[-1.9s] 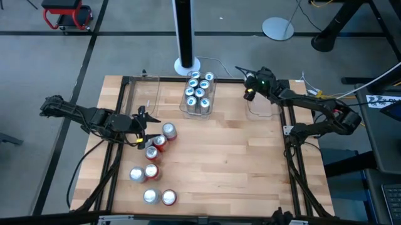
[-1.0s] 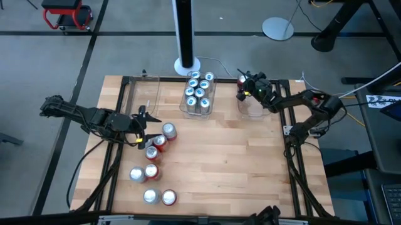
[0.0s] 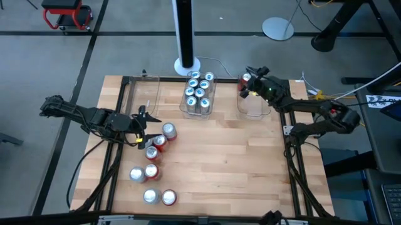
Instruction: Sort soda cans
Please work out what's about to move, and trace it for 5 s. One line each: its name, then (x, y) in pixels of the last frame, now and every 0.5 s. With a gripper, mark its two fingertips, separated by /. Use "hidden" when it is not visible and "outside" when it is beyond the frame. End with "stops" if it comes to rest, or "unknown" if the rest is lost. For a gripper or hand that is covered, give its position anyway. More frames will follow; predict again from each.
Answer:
robot's left gripper: (162, 122)/(162, 134) (162, 122)/(162, 134) (162, 122)/(162, 134) (162, 119)/(162, 131) (160, 131)/(161, 142) (154, 148)/(153, 159) (152, 146)/(150, 158) (154, 147)/(152, 158) (155, 145)/(153, 157) (155, 144)/(154, 156) (156, 145)/(154, 160)
robot's right gripper: (237, 78)/(247, 67) (214, 107)/(215, 92) (209, 129)/(208, 115) (206, 135)/(203, 123) (207, 144)/(203, 132) (206, 148)/(202, 137) stops

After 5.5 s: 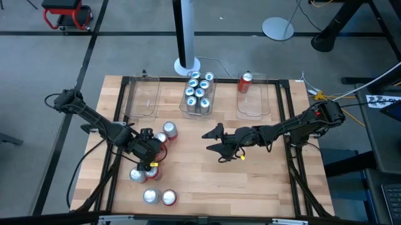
red soda can: (155, 155) (155, 155) (155, 155) (155, 155) (156, 154) (169, 149) (179, 145) (188, 142) (197, 139) (206, 137) (215, 137)
robot's left gripper: (156, 145)/(155, 160) (158, 147)/(157, 162) (157, 148)/(156, 160) (158, 149)/(157, 161) (159, 148)/(157, 161) (165, 142)/(164, 156) (184, 133)/(183, 147) (198, 132)/(197, 145) (198, 131)/(198, 144) (191, 125)/(193, 142) (172, 127)/(173, 144)
robot's right gripper: (206, 148)/(202, 138) (206, 148)/(202, 138) (206, 148)/(202, 138) (206, 148)/(202, 138) (206, 148)/(202, 138) (204, 147)/(202, 133) (202, 146)/(203, 129) (196, 149)/(195, 133) (195, 146)/(195, 133) (200, 145)/(198, 132) (213, 142)/(211, 130)

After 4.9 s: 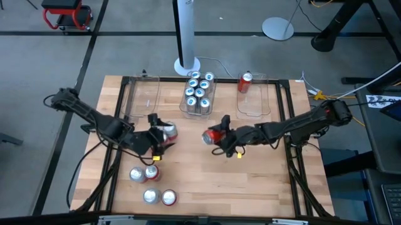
red soda can: (213, 136) (221, 139) (214, 144) (209, 148) (208, 149) (208, 150) (206, 148) (205, 143) (205, 140) (204, 138) (204, 136)
robot's left gripper: (174, 126)/(176, 142) (173, 136)/(174, 152) (186, 134)/(188, 149) (199, 145)/(199, 152) (200, 146)/(200, 151) (199, 147)/(199, 151) (198, 148)/(198, 152) (197, 145)/(197, 149) (193, 144)/(194, 149) (192, 144)/(192, 148) (191, 146)/(191, 150)
robot's right gripper: (210, 140)/(208, 128) (216, 145)/(216, 133) (209, 150)/(209, 138) (205, 154)/(204, 142) (202, 155)/(201, 141) (202, 155)/(200, 142) (197, 155)/(196, 141) (196, 148)/(196, 135) (196, 146)/(197, 132) (195, 144)/(196, 130) (196, 142)/(197, 129)

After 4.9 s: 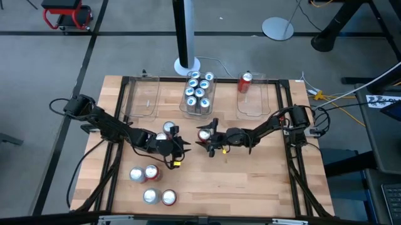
red soda can: (204, 136) (204, 135) (204, 136) (204, 136) (204, 136) (204, 136) (204, 136) (206, 135) (231, 115) (257, 95) (260, 84)
robot's left gripper: (191, 145)/(191, 149) (190, 147)/(190, 151) (188, 147)/(188, 151) (179, 146)/(179, 150) (176, 145)/(176, 149) stops
robot's right gripper: (196, 142)/(197, 129) (196, 140)/(197, 127) (196, 135)/(198, 121) (200, 137)/(191, 124) (204, 140)/(196, 125) (206, 140)/(198, 125) (207, 144)/(199, 129) (205, 142)/(199, 132) (221, 127)/(215, 115) (252, 96)/(252, 82) (256, 85)/(259, 72)

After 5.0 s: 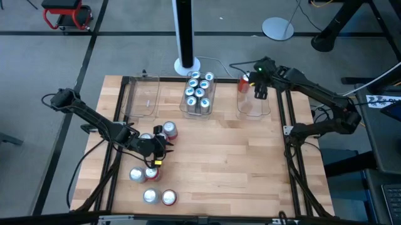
robot's right gripper: (256, 85)/(259, 72) (256, 88)/(260, 77) (256, 88)/(261, 78) (257, 88)/(262, 76) (260, 85)/(264, 72) (254, 80)/(258, 66) (255, 82)/(257, 68) (261, 85)/(264, 72) (263, 85)/(267, 73) (261, 86)/(264, 73) (262, 88)/(264, 76)

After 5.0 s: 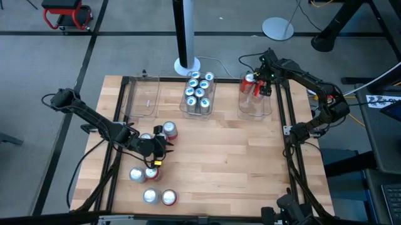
robot's right gripper: (262, 88)/(264, 76) (262, 86)/(264, 78) (260, 85)/(261, 81) (260, 93)/(260, 89) (261, 95)/(261, 91) (261, 95)/(261, 91) (261, 97)/(261, 88) (259, 88)/(259, 78) (241, 91)/(239, 80) (221, 117)/(216, 108) (215, 131)/(209, 123)

